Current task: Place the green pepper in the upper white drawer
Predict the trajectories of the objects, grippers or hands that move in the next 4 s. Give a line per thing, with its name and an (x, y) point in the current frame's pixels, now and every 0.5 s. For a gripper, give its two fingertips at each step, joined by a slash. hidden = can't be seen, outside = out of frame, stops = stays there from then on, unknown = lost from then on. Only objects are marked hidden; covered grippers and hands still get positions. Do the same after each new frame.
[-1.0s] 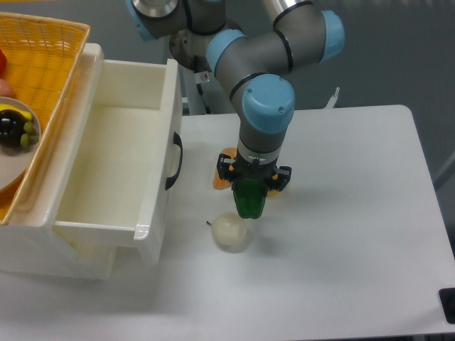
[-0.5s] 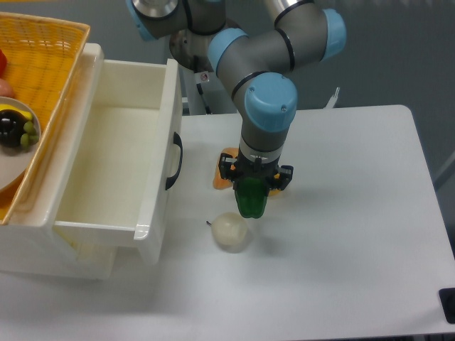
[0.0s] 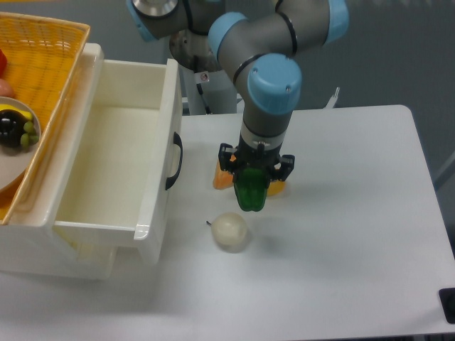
green bell pepper: (251, 189) (240, 170) (230, 151) (209, 139) (175, 134) (151, 135) (133, 137) (129, 169) (132, 174)
gripper: (260, 186)/(239, 182) (253, 168)/(230, 164) (240, 145)/(216, 143) (221, 134)/(196, 131) (185, 129)/(160, 125) (159, 131)/(133, 125) (144, 135)/(119, 129) (155, 133)/(107, 122) (155, 132)/(106, 121)

